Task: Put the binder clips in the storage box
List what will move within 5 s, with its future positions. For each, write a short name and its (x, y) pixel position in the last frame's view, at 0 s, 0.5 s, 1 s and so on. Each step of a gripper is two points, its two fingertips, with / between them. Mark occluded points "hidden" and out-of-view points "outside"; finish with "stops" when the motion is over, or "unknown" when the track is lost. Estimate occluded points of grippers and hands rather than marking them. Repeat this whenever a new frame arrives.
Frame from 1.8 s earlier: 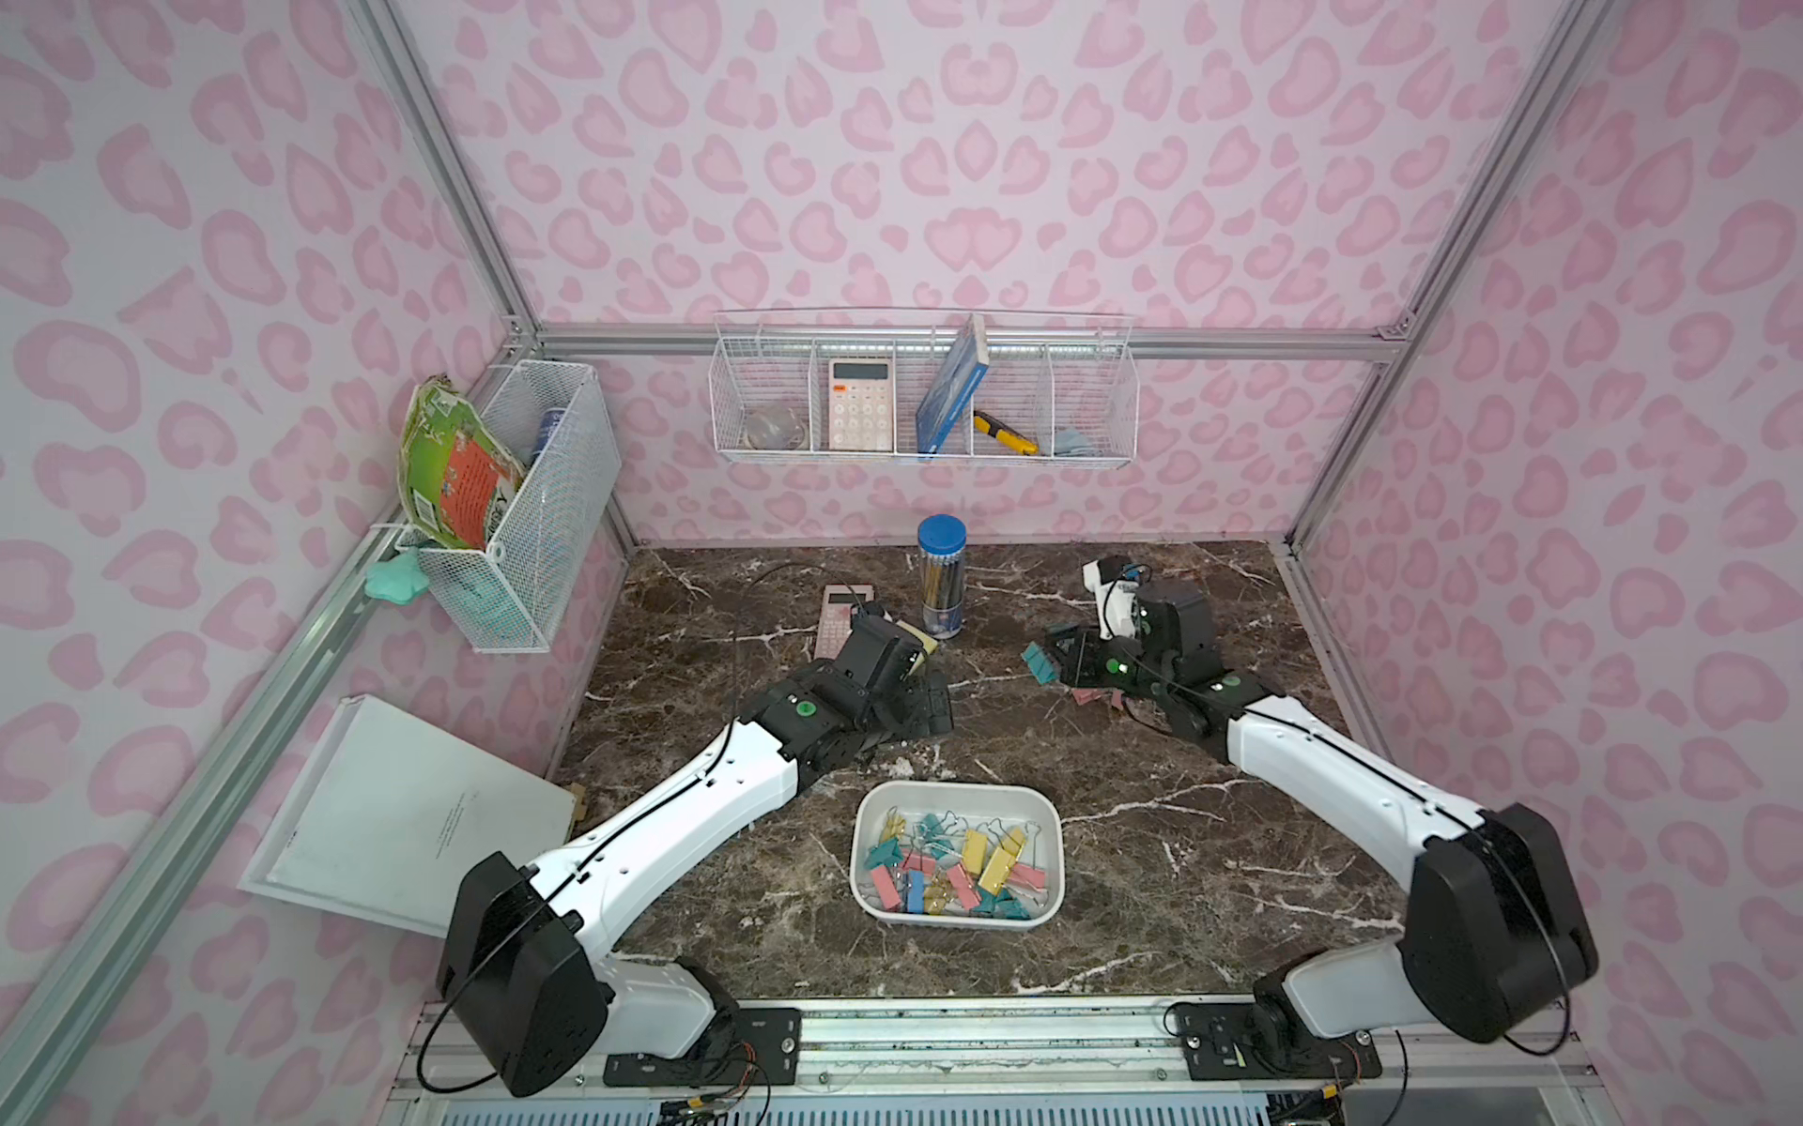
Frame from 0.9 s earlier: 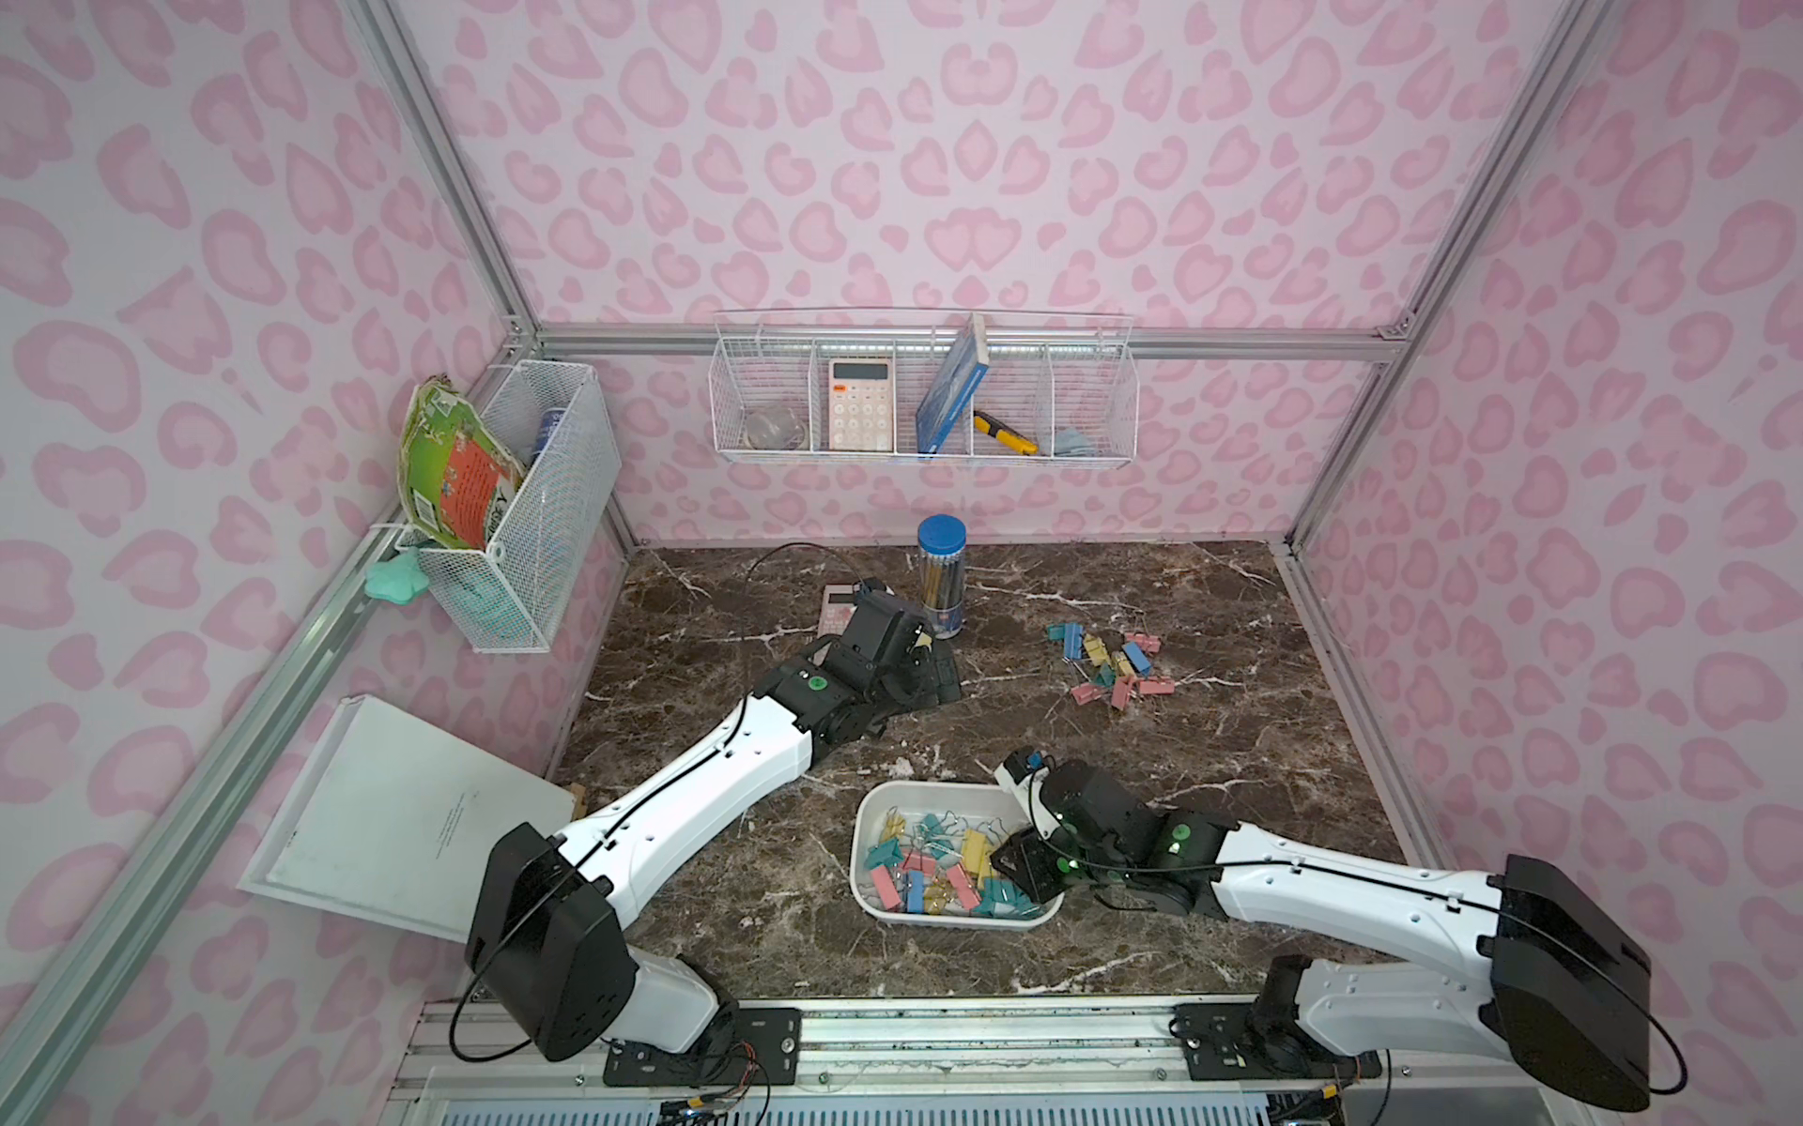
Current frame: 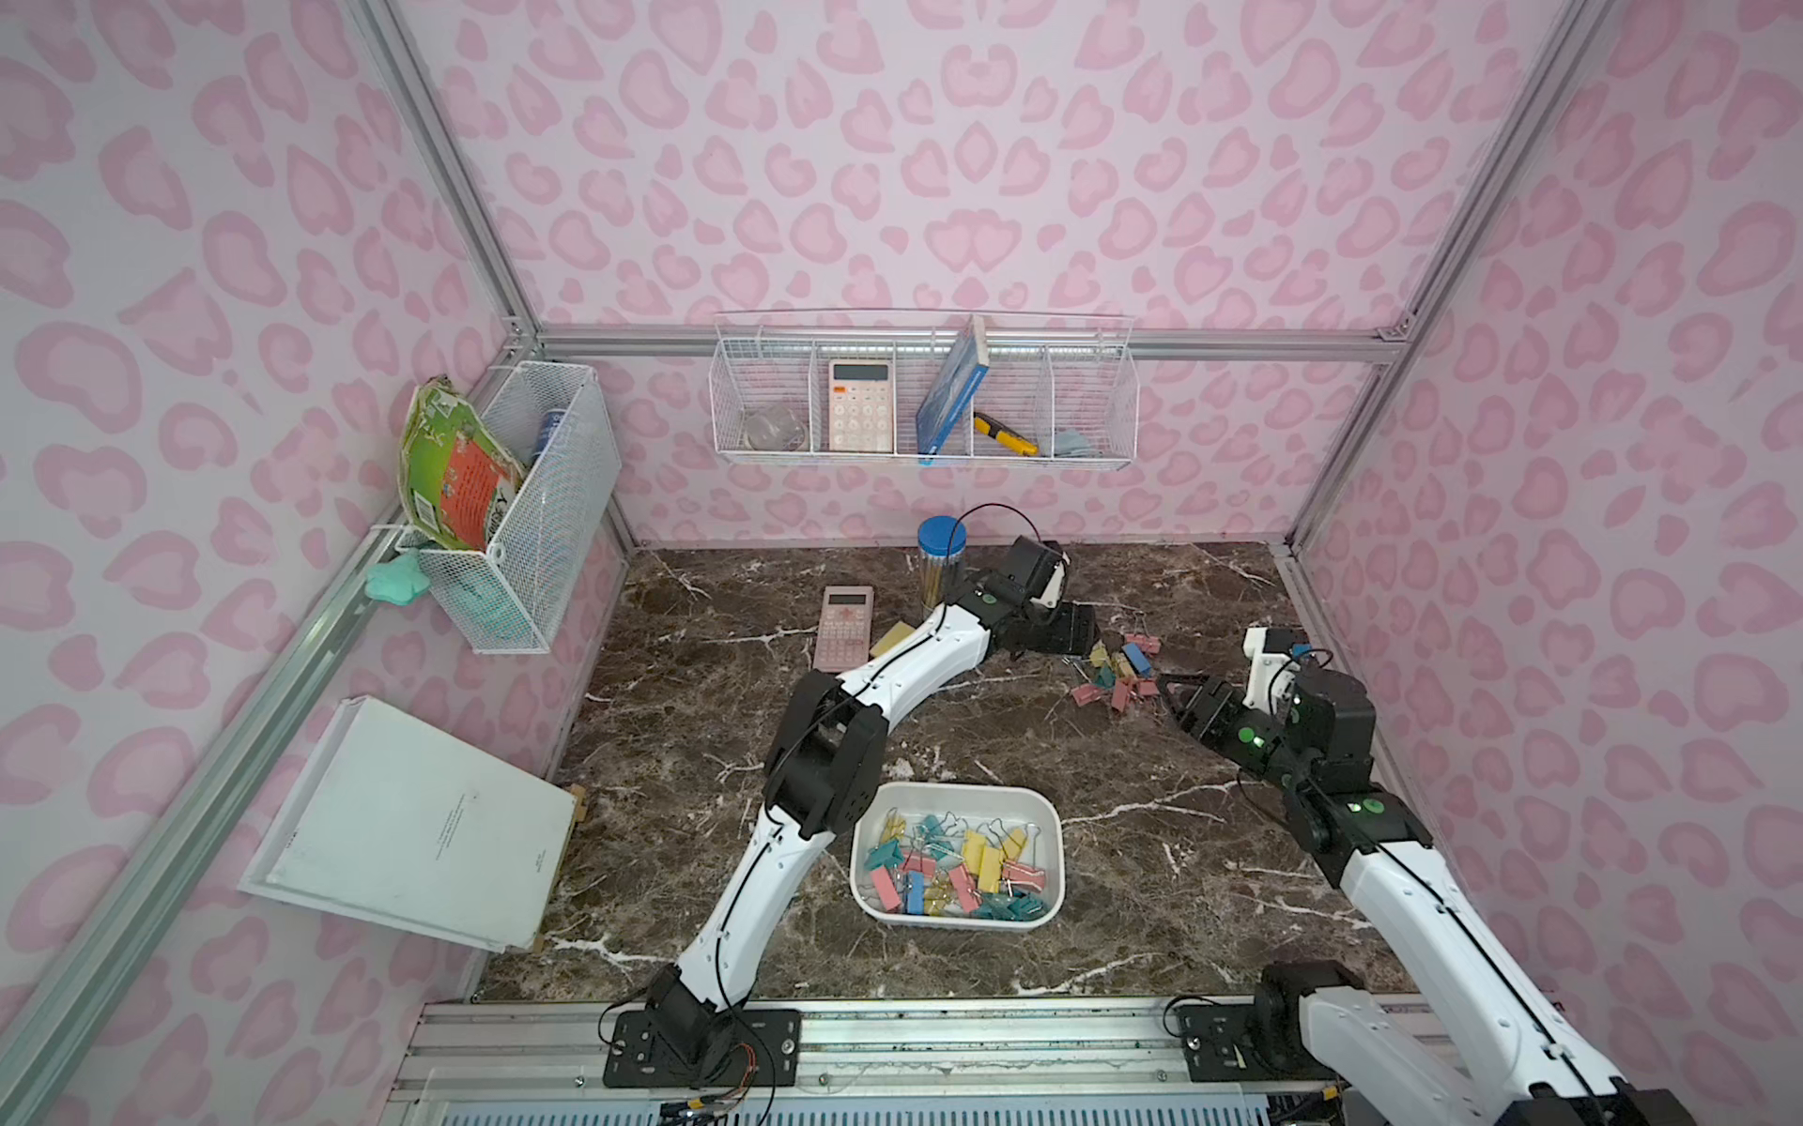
robot's left gripper: (1052, 625)/(1100, 627) (1062, 631)/(1091, 632) (1076, 637)/(1084, 637) (1094, 617)/(1104, 619) (1042, 635)/(1054, 638) (1017, 820)/(1027, 825) (983, 855)/(1010, 867) (971, 838)/(1027, 867) (1015, 800)/(1074, 836) (1021, 698)/(1090, 718) (1078, 668)/(1117, 677)
robot's right gripper: (1158, 678)/(1180, 692) (1158, 671)/(1179, 684) (1156, 666)/(1176, 678) (1160, 659)/(1180, 671) (1166, 647)/(1187, 659) (1111, 631)/(1131, 640) (1027, 595)/(1048, 598) (874, 578)/(891, 569) (870, 568)/(889, 562) (1140, 538)/(1176, 549) (1188, 564)/(1225, 578)

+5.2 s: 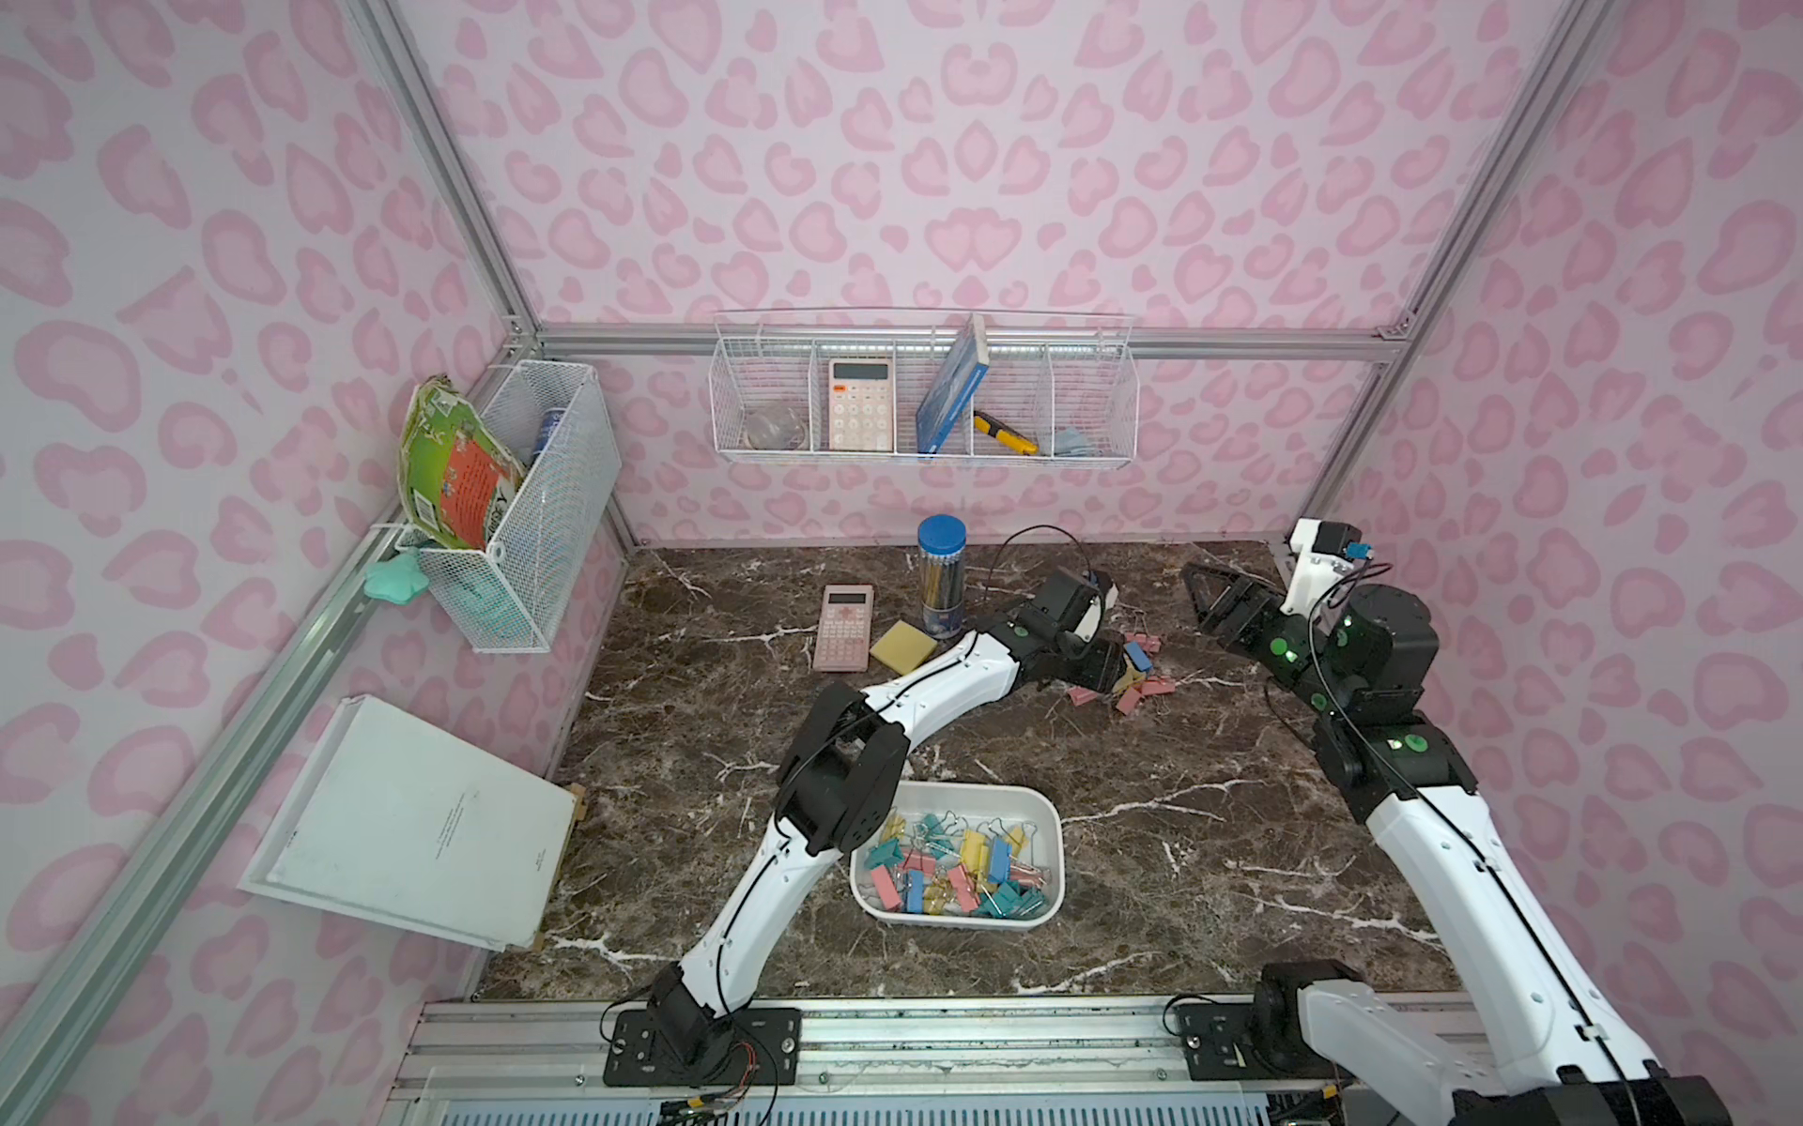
yellow binder clip: (1124, 673) (1124, 673) (1135, 673) (1146, 662) (1085, 732) (1007, 832) (982, 854) stops
robot's left gripper: (1096, 655)/(1130, 665) (1100, 654)/(1124, 666) (1125, 661)/(1125, 661) (1140, 648)/(1141, 648) (1040, 753)/(1041, 753) (989, 846)/(990, 847) (980, 821)/(1006, 830) (985, 727)/(1017, 731) (974, 716)/(1039, 723) (967, 715)/(1037, 723) (951, 712)/(1024, 717)
robot's right gripper: (1186, 567)/(1222, 582) (1179, 576)/(1213, 590) (1183, 576)/(1217, 590) (1199, 579)/(1232, 595) (1196, 579)/(1227, 596) (1177, 584)/(1212, 603) (1172, 595)/(1207, 613) (1138, 637)/(1178, 660) (1137, 679)/(1166, 695) (1137, 679)/(1148, 685) (1155, 655)/(1157, 656)

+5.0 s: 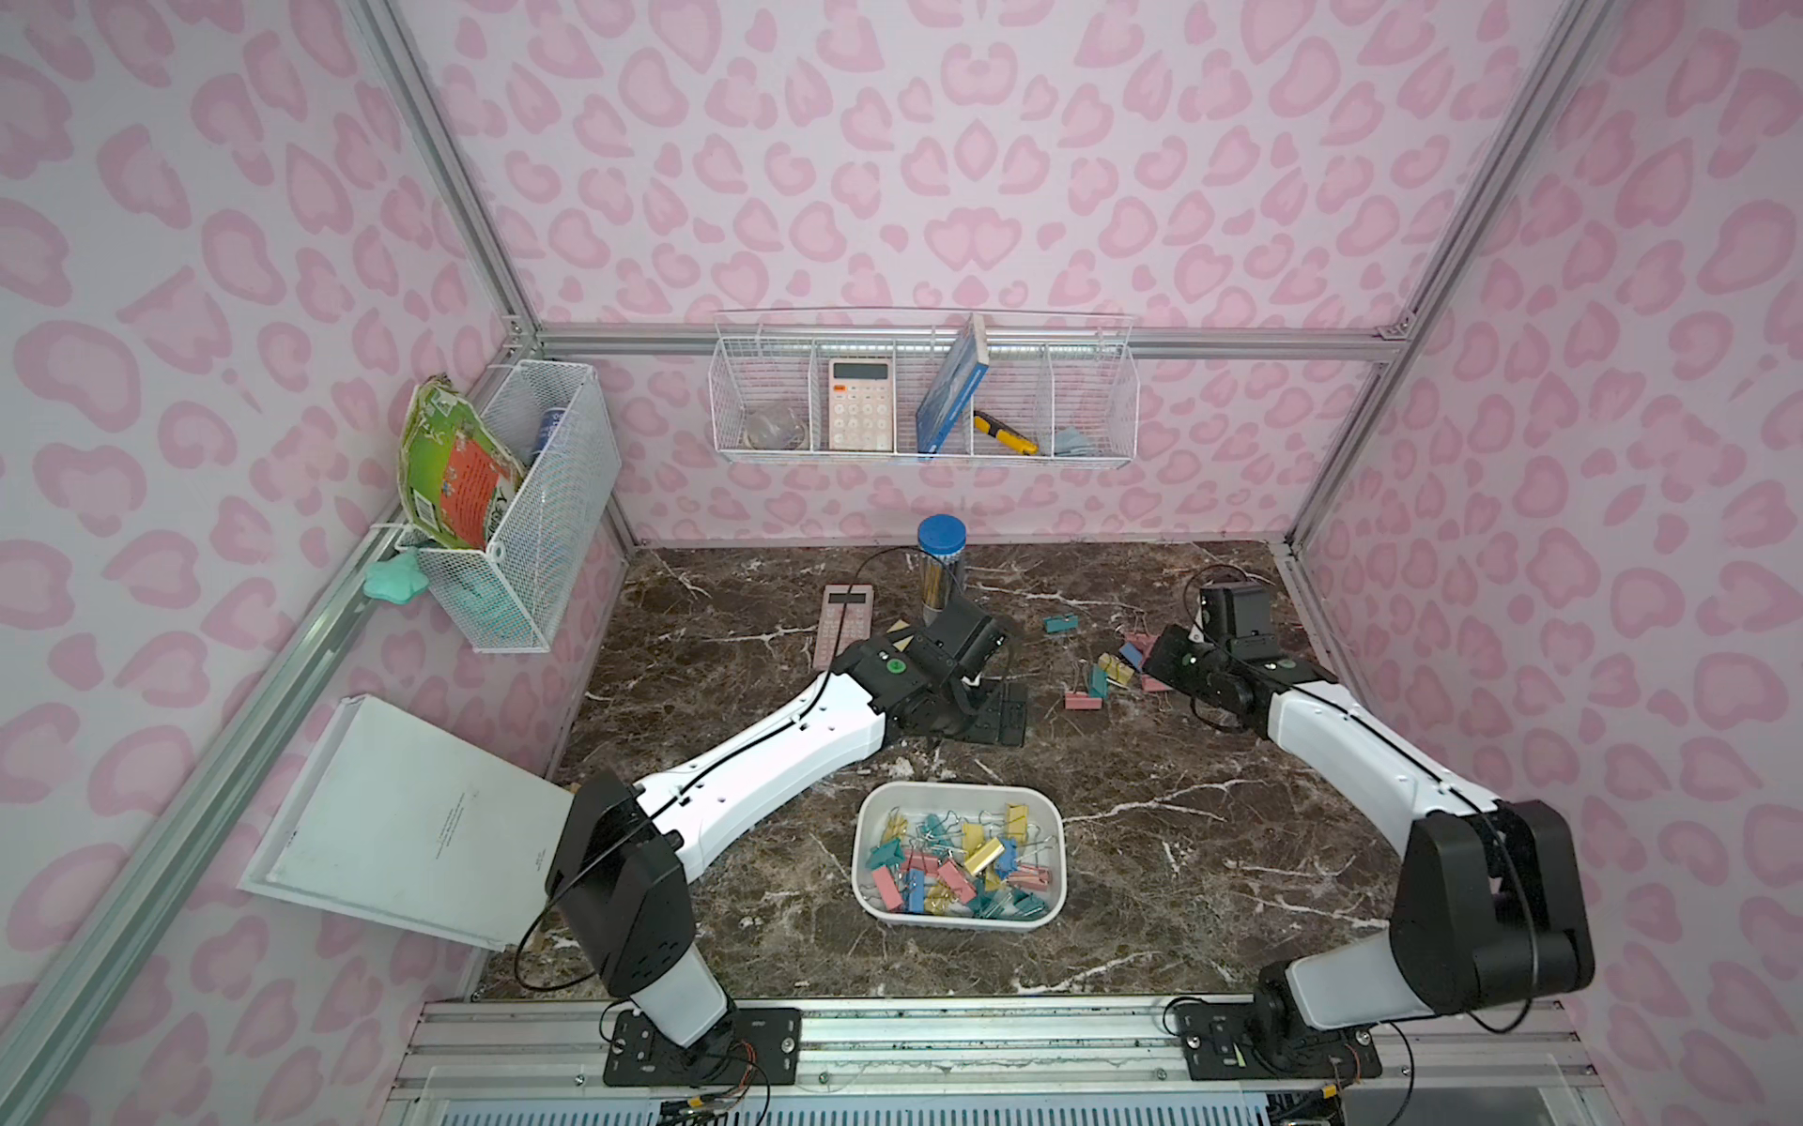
pink binder clip: (1152, 678) (1062, 760) (1020, 881) stops
pink binder clip: (1082, 701) (1082, 701) (1082, 701) (1082, 701) (1082, 701) (1082, 701) hidden hidden hidden hidden (1118, 690)
robot's left gripper: (951, 712)/(1023, 717) (922, 693)/(988, 683) (950, 663)/(1011, 655) (1026, 634)/(1072, 632) (1077, 639)/(1106, 643) (1065, 676)/(1090, 682) (1067, 692)/(1097, 704) (1069, 687)/(1103, 714) (1094, 691)/(1107, 710) (1086, 710)/(1095, 719) (1110, 703)/(1120, 710)
robot's right gripper: (1156, 654)/(1157, 655) (1075, 768)/(1076, 768) (1031, 879)/(1036, 878) (1139, 710)/(1170, 725) (1161, 698)/(1189, 714) (1160, 701)/(1188, 717) (1161, 704)/(1188, 720) (1163, 699)/(1190, 715) (1162, 697)/(1189, 712) (1161, 695)/(1188, 711) (1191, 672)/(1216, 694)

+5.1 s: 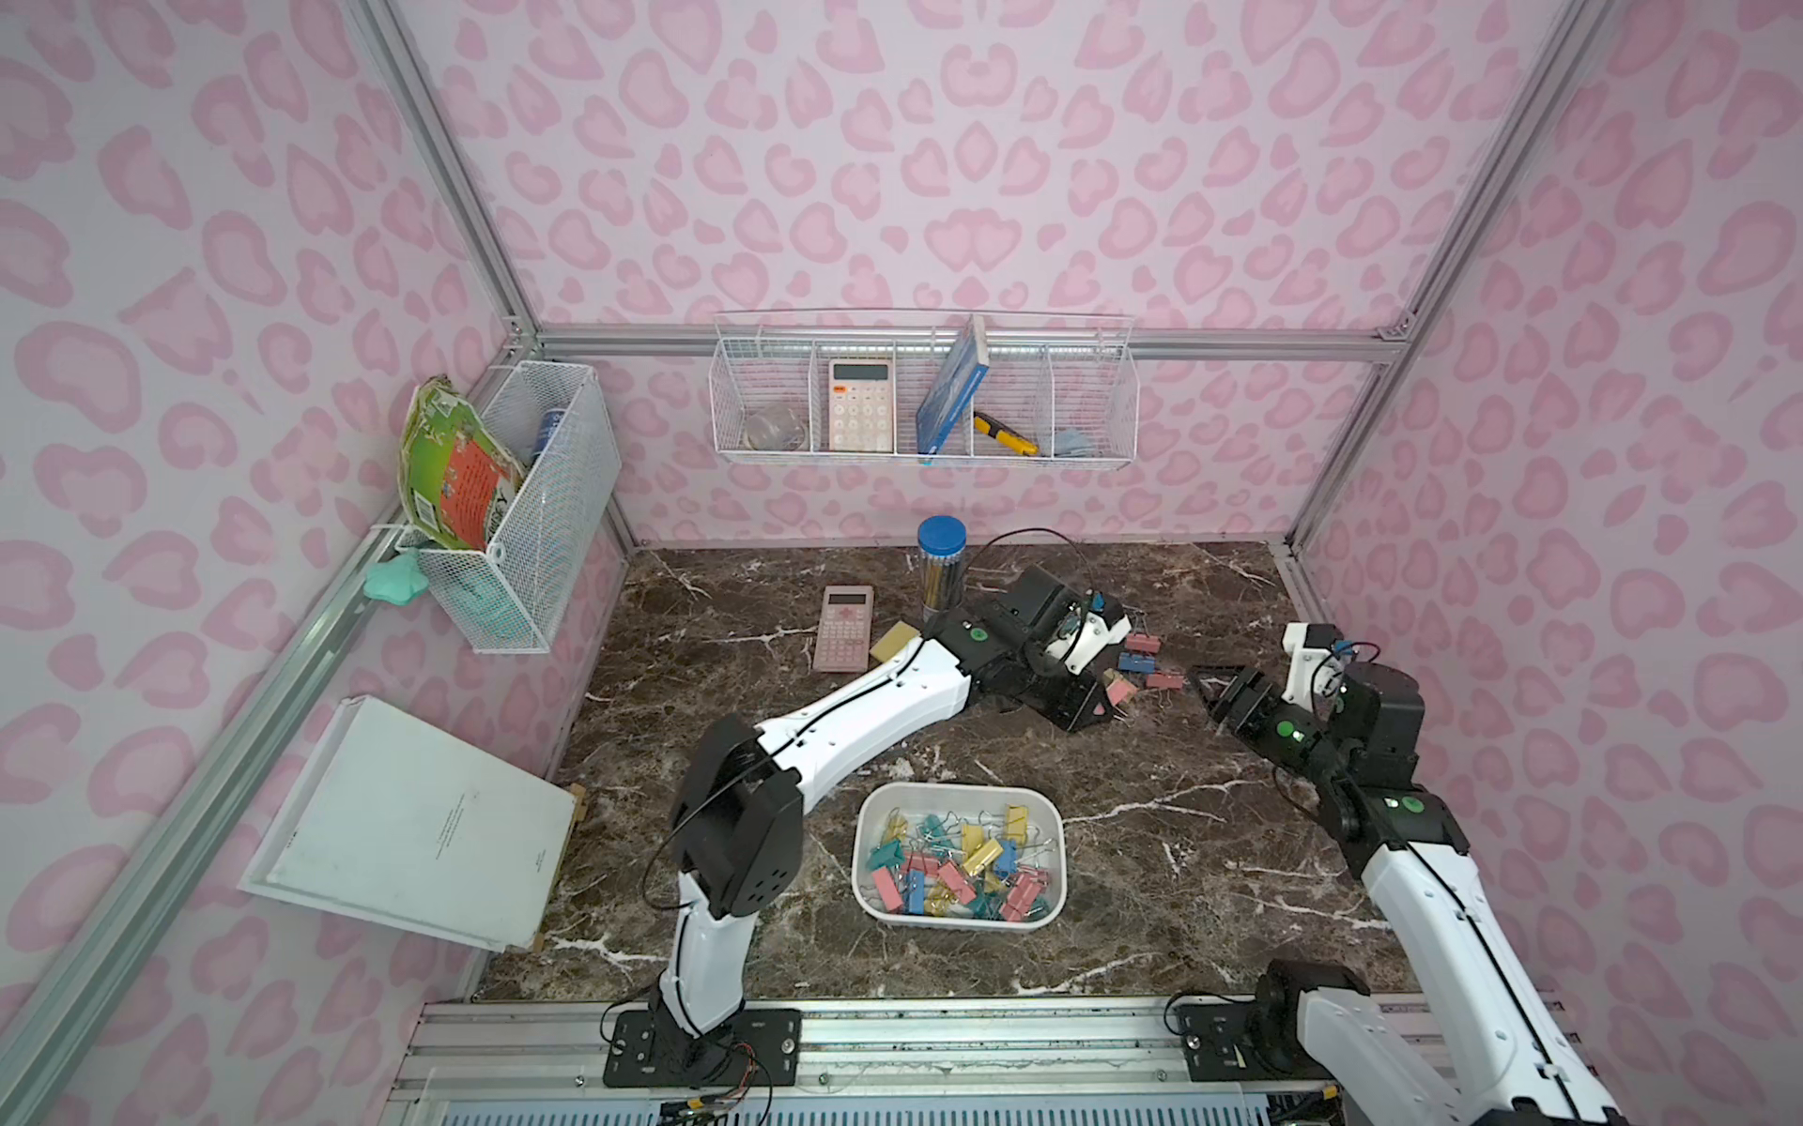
pink binder clip: (1118, 690) hidden (960, 888) stops
yellow binder clip: (1118, 684) (1118, 684) (1118, 684) (1118, 684) hidden hidden (1059, 744) (1018, 848) stops
robot's left gripper: (1104, 707)/(1115, 714) (994, 829)/(1009, 835) (932, 854)/(959, 863) (919, 778)/(988, 796) (929, 751)/(1001, 767) (912, 741)/(985, 748) (876, 728)/(947, 718) (928, 698)/(987, 690) (1076, 668)/(1115, 691) (1079, 689)/(1106, 715) (1084, 696)/(1101, 714)
robot's right gripper: (1189, 669)/(1214, 690) (1148, 668)/(1175, 684) (1133, 668)/(1161, 683) (1109, 655)/(1140, 663) (1103, 678)/(1120, 677) (1108, 644)/(1110, 644) (1037, 757)/(1038, 757) (1013, 792)/(1041, 786) (1195, 705)/(1228, 723) (1174, 718)/(1205, 734) (1171, 717)/(1202, 733)

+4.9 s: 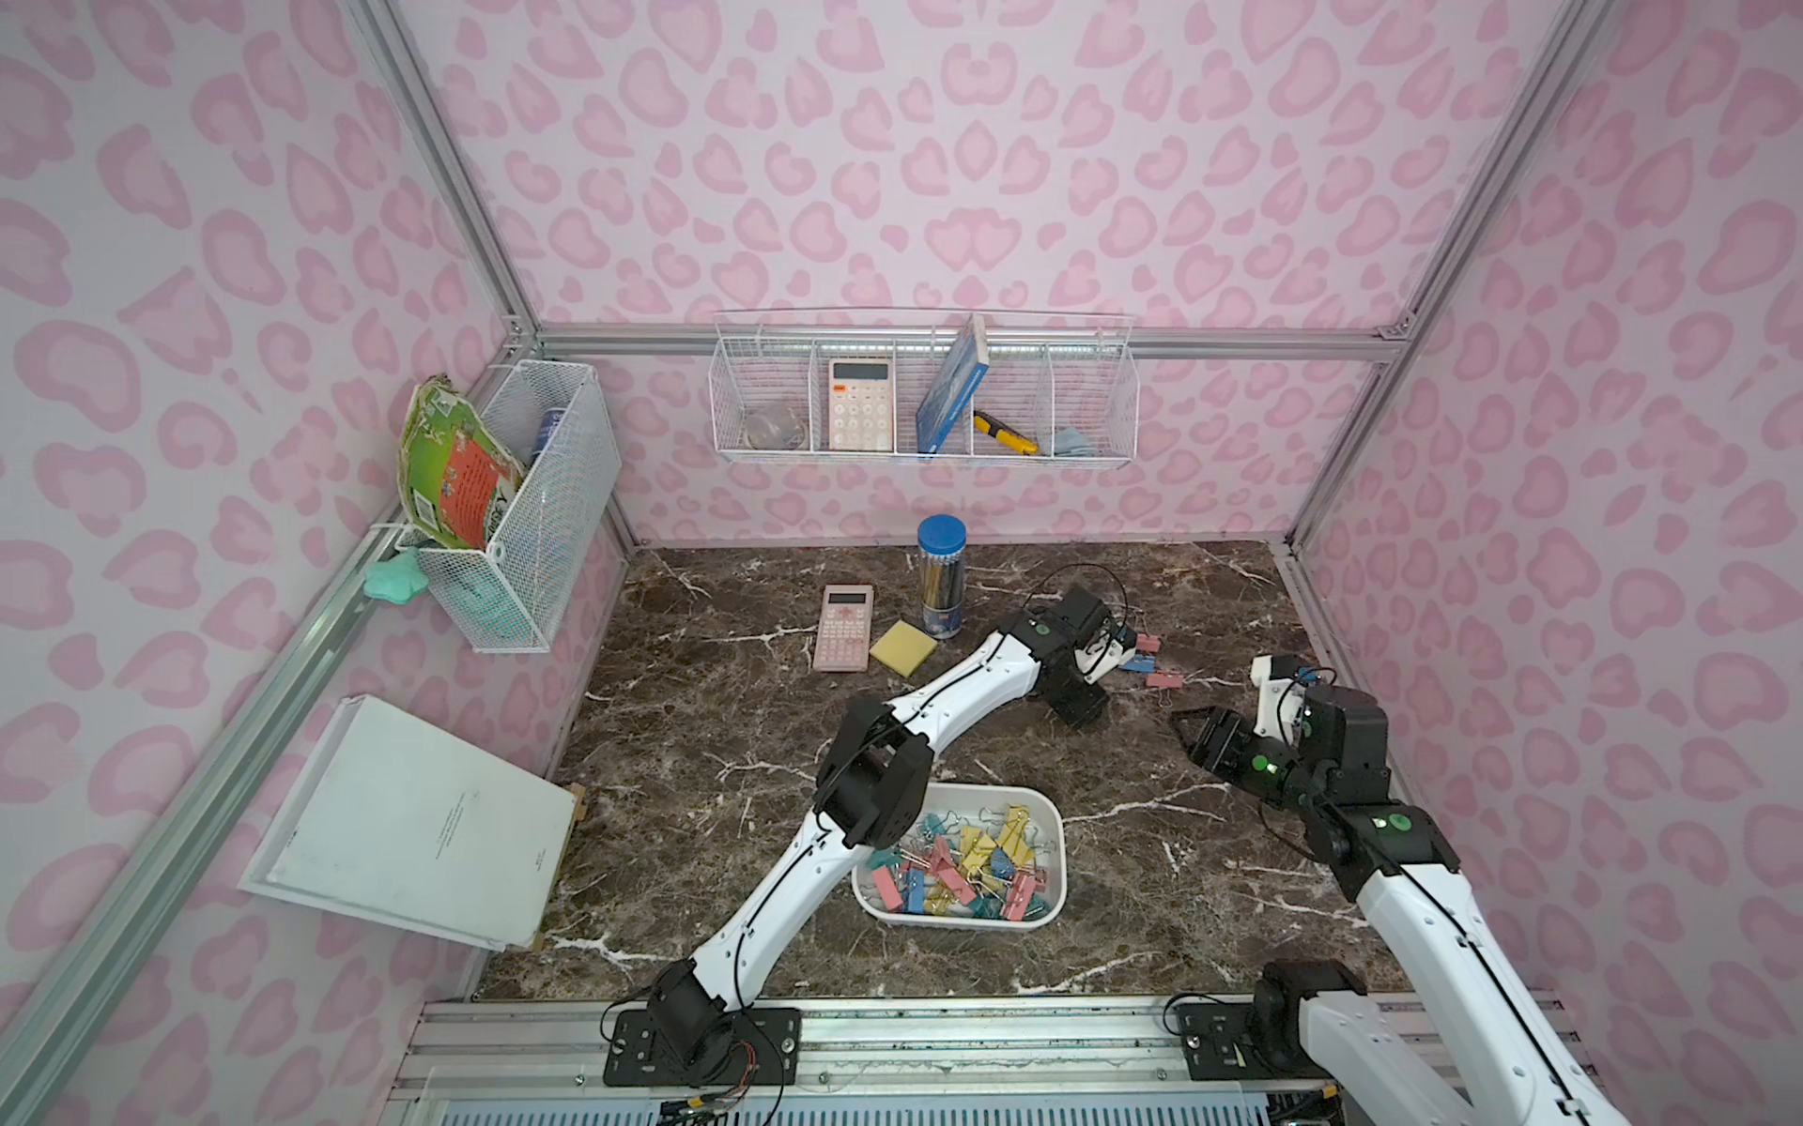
teal binder clip: hidden hidden hidden (1096, 709) hidden (975, 864) (975, 864) (975, 864) (975, 864) (975, 864) hidden
pink binder clip: (1161, 681) (1161, 681) (1161, 681) (1161, 681) (1161, 681) (1161, 681) (1161, 681) (1161, 681) (1180, 625) (961, 781) (914, 843)
robot's left gripper: (1083, 695)/(1103, 715) (1085, 697)/(1103, 717) (1104, 684)/(1117, 696) (1071, 728)/(1086, 738) (973, 860)/(996, 872) (890, 744)/(960, 758) (872, 729)/(943, 736) (867, 731)/(938, 738) (838, 721)/(911, 717) (806, 695)/(876, 671) (810, 690)/(878, 673)
robot's right gripper: (1171, 717)/(1202, 733) (1173, 711)/(1204, 727) (1189, 700)/(1218, 719) (1187, 683)/(1215, 703) (1163, 676)/(1191, 693) (1134, 630)/(1168, 645) (1168, 667)/(1191, 690) (1163, 668)/(1171, 678) (1179, 633)/(1180, 634) (972, 820)/(973, 820) (925, 850)/(938, 845)

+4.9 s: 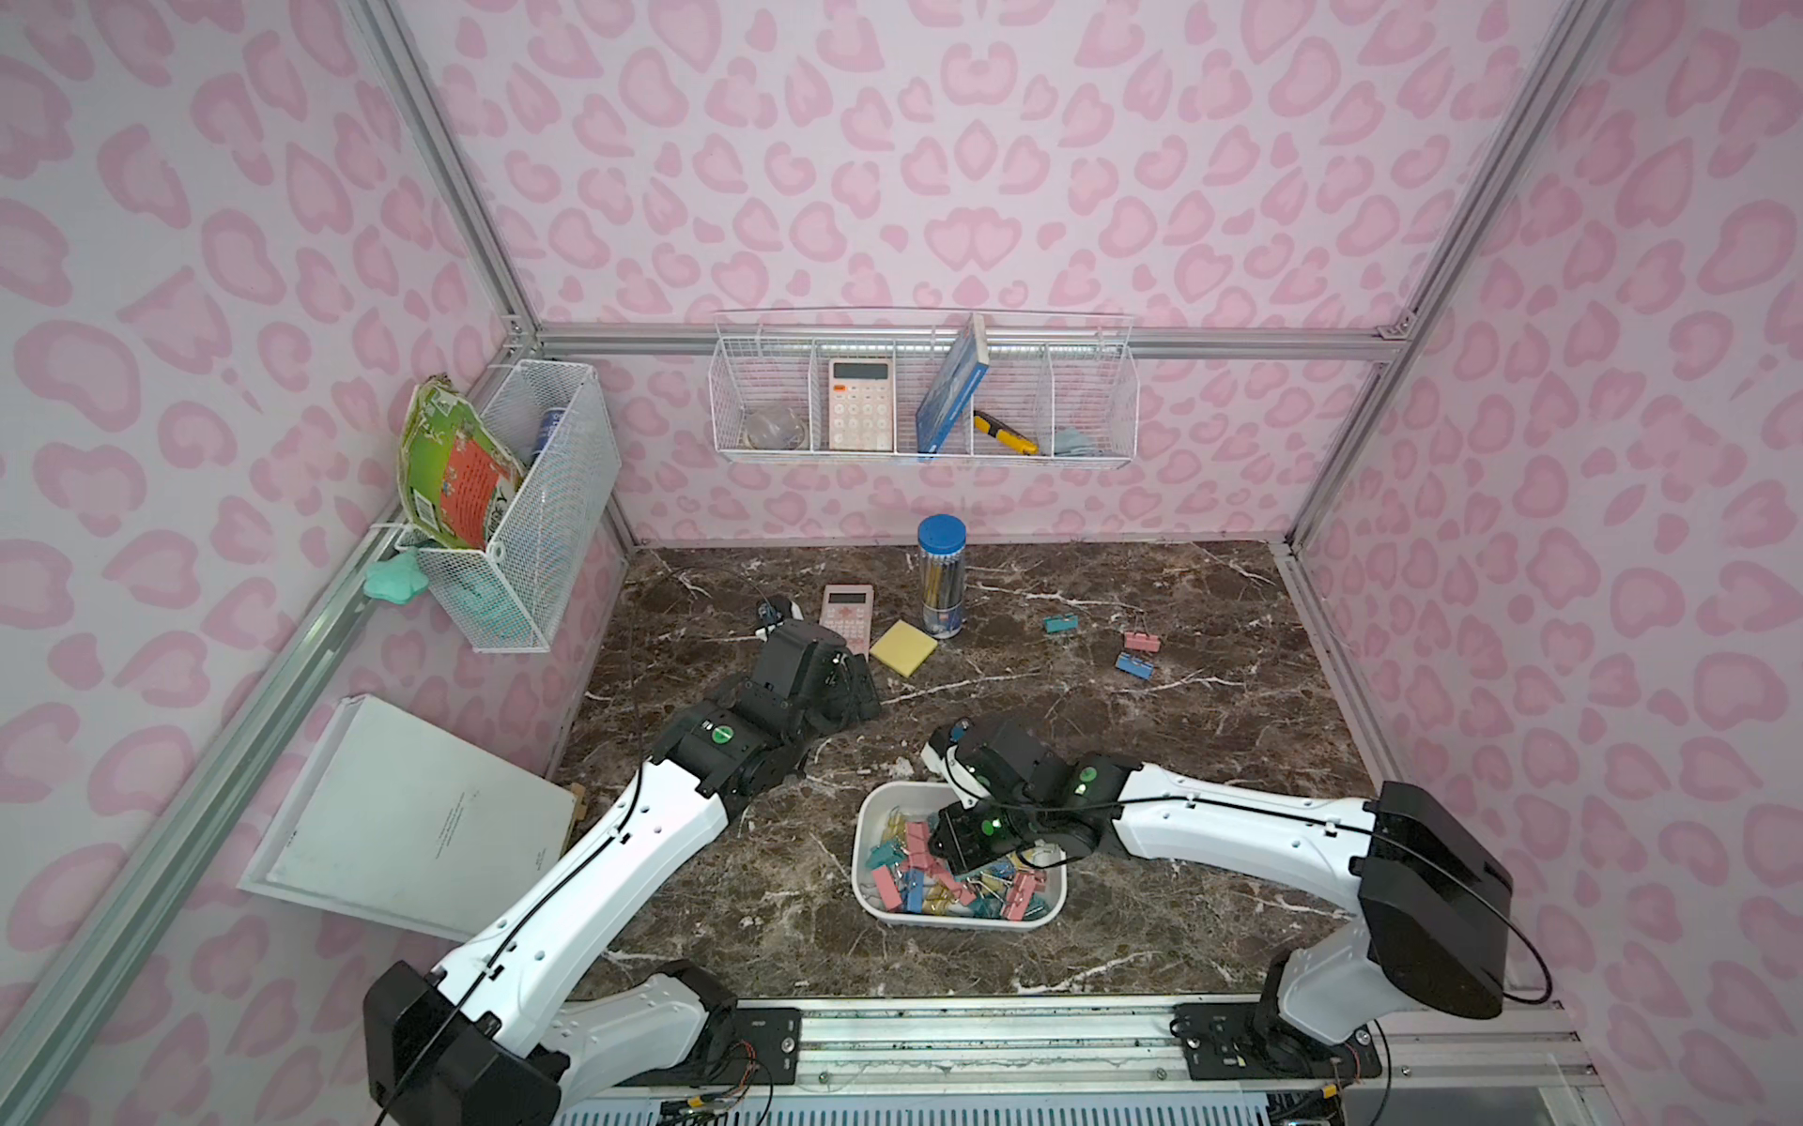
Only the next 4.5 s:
blue binder clip: (1132, 667) (1132, 667) (1132, 667) (1134, 667) (1136, 667) (1138, 667) (1145, 683) (1151, 694) stops
robot's left gripper: (799, 695)/(869, 674) (909, 646)/(963, 642) (1088, 606)/(1129, 610) (1133, 633)/(1159, 608) (1133, 650)/(1155, 629) (1137, 653)/(1145, 645) (1147, 647)/(1148, 646) (1138, 641)/(1154, 634) (997, 667)/(1047, 663) (961, 671)/(1020, 665)
robot's right gripper: (929, 849)/(931, 849) (1080, 690)/(1113, 695) (1202, 661)/(1230, 682) (1199, 654)/(1226, 675) (1205, 651)/(1232, 671) (1204, 653)/(1231, 674) (1205, 650)/(1232, 670) (1192, 667)/(1226, 682) (1124, 679)/(1152, 675) (1150, 676)/(1151, 676)

